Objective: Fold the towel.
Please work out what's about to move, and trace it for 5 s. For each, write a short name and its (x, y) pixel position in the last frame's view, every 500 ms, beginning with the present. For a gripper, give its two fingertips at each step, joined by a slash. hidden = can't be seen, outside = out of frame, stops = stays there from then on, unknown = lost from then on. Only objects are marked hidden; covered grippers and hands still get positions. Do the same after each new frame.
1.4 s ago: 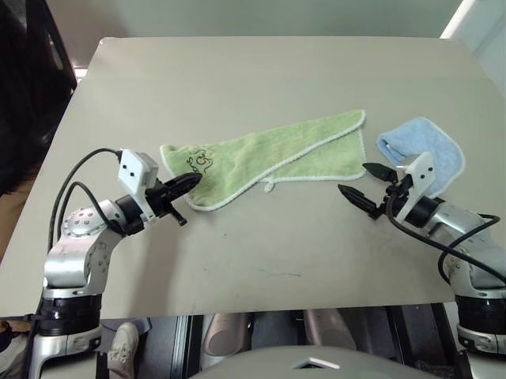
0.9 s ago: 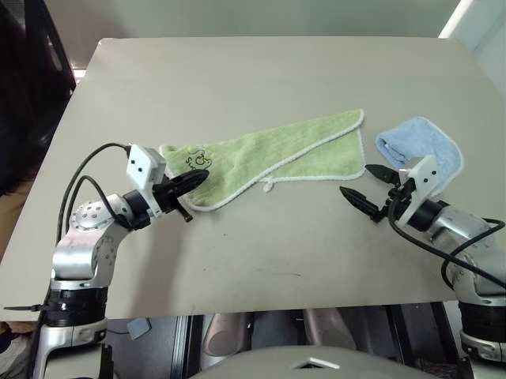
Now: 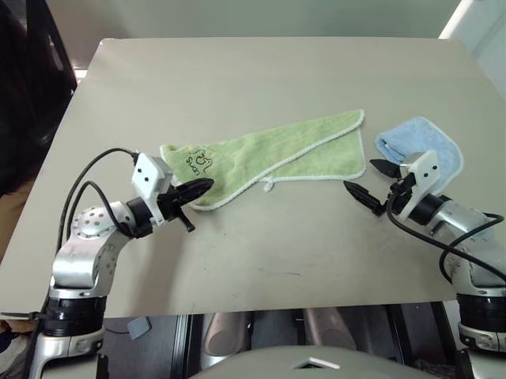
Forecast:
green towel: (265, 158) (265, 158) (265, 158) (264, 158) (259, 161) (254, 163) (253, 163) (253, 163) (256, 162) (277, 123) (285, 44)
left gripper: (213, 180)/(213, 182) (211, 185)/(209, 197) (209, 190)/(205, 211) (207, 198)/(205, 215) (200, 209)/(199, 221) (192, 220)/(193, 226) (192, 224)/(193, 228) (194, 224)/(195, 229) (195, 222)/(196, 227) (176, 84)/(176, 88) (123, 0)/(122, 5)
right gripper: (369, 161)/(343, 181) (368, 158)/(341, 177) (367, 156)/(339, 174) (366, 150)/(339, 170) (365, 133)/(345, 160) (365, 116)/(351, 150) (354, 109)/(350, 141) (348, 114)/(348, 132) (354, 120)/(355, 125) (403, 68)/(402, 74) (466, 9)/(463, 17)

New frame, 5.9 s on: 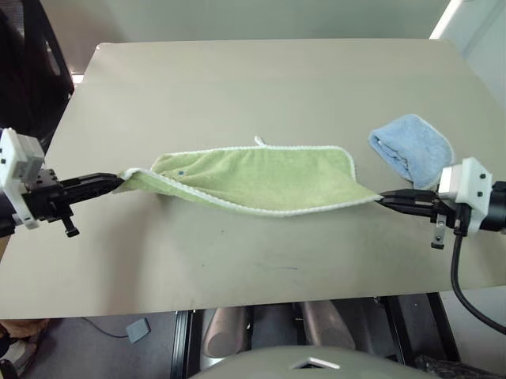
green towel: (257, 178) (255, 173) (255, 173) (255, 173) (255, 173) (255, 173) (255, 173) (263, 172) (282, 168) (271, 168) (256, 169)
left gripper: (123, 178)/(123, 182) (145, 163)/(145, 165) (150, 157)/(160, 169) (117, 134)/(145, 151) (141, 137)/(167, 163) (162, 144)/(184, 172) (177, 150)/(197, 179) (186, 157)/(204, 185) (191, 161)/(207, 190) (196, 163)/(212, 192) (199, 165)/(216, 193)
right gripper: (379, 194)/(376, 201) (370, 158)/(369, 163) (364, 140)/(357, 156) (396, 116)/(374, 147) (355, 162)/(354, 174) (343, 170)/(347, 185) (343, 165)/(346, 190) (357, 172)/(360, 188) (382, 155)/(383, 161) (332, 153)/(332, 157) (288, 156)/(281, 168)

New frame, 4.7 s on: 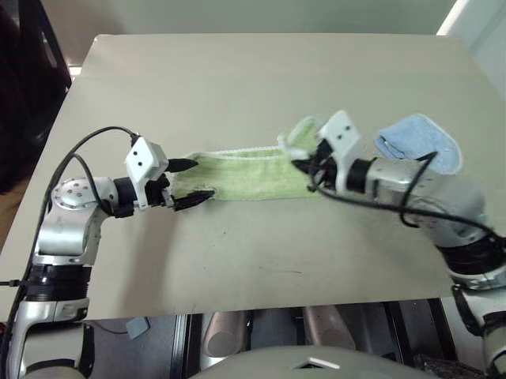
green towel: (257, 169) (255, 169) (255, 170) (255, 170) (255, 170) (255, 170) (245, 168) (217, 162) (208, 156) (252, 168) (251, 168)
left gripper: (198, 163)/(215, 192) (199, 165)/(216, 194) (196, 169)/(214, 194) (180, 181)/(200, 191) (182, 184)/(196, 188) (186, 177)/(192, 181) (178, 161)/(179, 165) (145, 144)/(147, 148) (153, 128)/(155, 132) (275, 169)/(279, 175) (268, 156)/(283, 173)
right gripper: (292, 161)/(293, 164) (285, 153)/(273, 170) (290, 143)/(273, 163) (289, 162)/(287, 167) (287, 158)/(287, 161) (283, 149)/(283, 152) (288, 147)/(288, 151) (302, 155)/(302, 158) (318, 163)/(318, 165) (328, 159)/(329, 162) (328, 156)/(328, 159)

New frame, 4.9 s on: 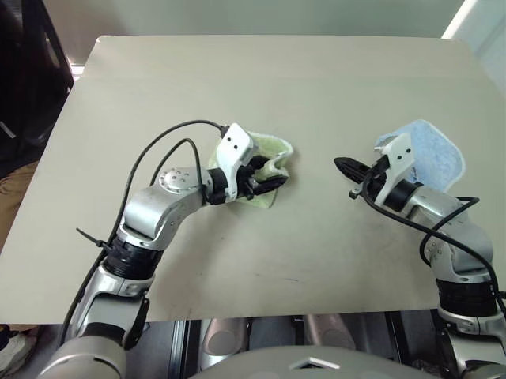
green towel: (251, 168) (250, 167) (250, 166) (249, 165) (249, 164) (248, 163) (251, 163) (256, 163) (235, 157) (130, 123) (106, 148)
left gripper: (270, 159)/(288, 178) (258, 143)/(266, 153) (248, 139)/(248, 142) (240, 160)/(241, 162) (227, 151)/(229, 153) (213, 142)/(217, 144) (225, 158)/(225, 163) (241, 168)/(239, 172) (219, 162)/(219, 165) (117, 124)/(119, 127) (98, 158)/(100, 161)
right gripper: (334, 159)/(334, 162) (304, 144)/(304, 147) (276, 138)/(276, 141) (271, 158)/(271, 160) (285, 155)/(285, 158) (298, 152)/(298, 156) (299, 158)/(300, 161) (299, 161)/(299, 165) stops

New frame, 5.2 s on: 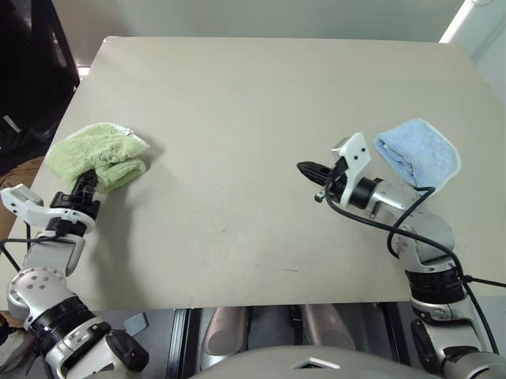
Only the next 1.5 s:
green towel: (97, 156) (87, 168) (88, 169) (97, 163)
left gripper: (92, 170)/(94, 173) (85, 182)/(87, 188) (104, 190)/(111, 195) (195, 165)/(221, 170)

